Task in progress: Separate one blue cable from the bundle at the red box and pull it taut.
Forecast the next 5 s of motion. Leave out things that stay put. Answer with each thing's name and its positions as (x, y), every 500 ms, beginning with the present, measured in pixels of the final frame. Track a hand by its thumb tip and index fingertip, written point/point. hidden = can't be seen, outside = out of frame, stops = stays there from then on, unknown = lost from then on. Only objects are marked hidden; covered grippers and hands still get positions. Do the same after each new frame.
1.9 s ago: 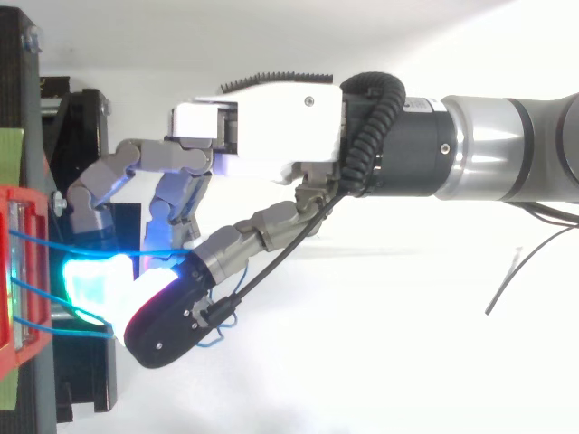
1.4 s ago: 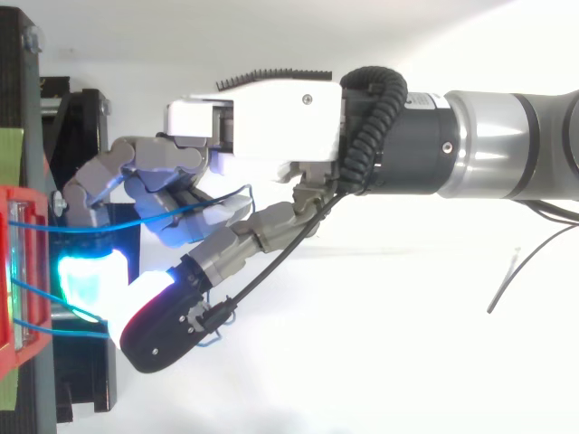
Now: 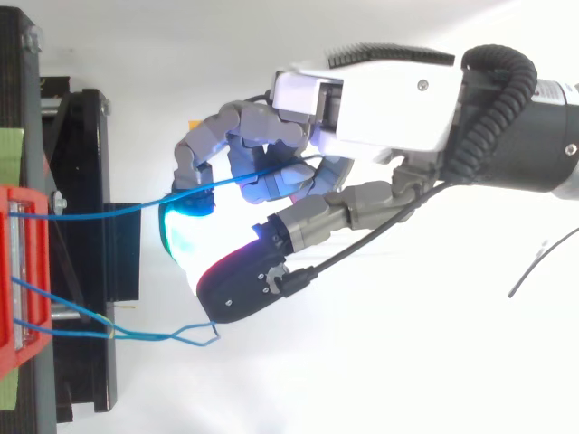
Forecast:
blue cable: (170, 198) (168, 177) (168, 159) (169, 174) (168, 168) (167, 166) (166, 167) (166, 176) (167, 189) (168, 194) (170, 208)
five-fingered robot hand: (197, 291)/(196, 271) (177, 243)/(171, 236) (181, 214)/(171, 212) (194, 222)/(179, 215) (184, 201)/(169, 199) (177, 177)/(166, 195) (169, 166)/(164, 195) (167, 174)/(162, 201) (170, 190)/(163, 208) (171, 195)/(163, 212) (174, 210)/(165, 226)

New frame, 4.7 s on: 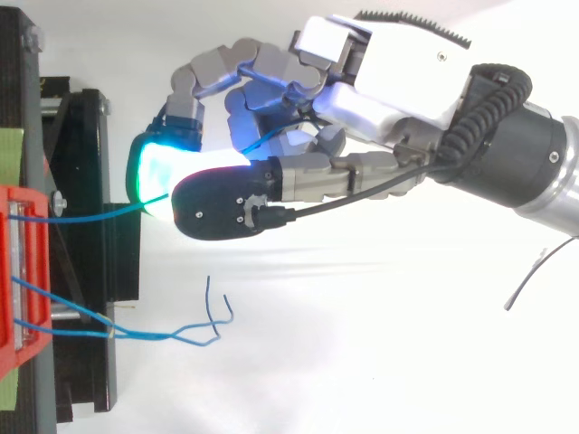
blue cable: (168, 196) (172, 215) (177, 246) (190, 278) (207, 289) (212, 293) stops
five-fingered robot hand: (171, 197)/(163, 214) (175, 218)/(166, 233) (185, 248)/(176, 265) (212, 274)/(204, 293) (248, 280)/(243, 298) (256, 283)/(252, 301) (257, 295)/(252, 307) stops

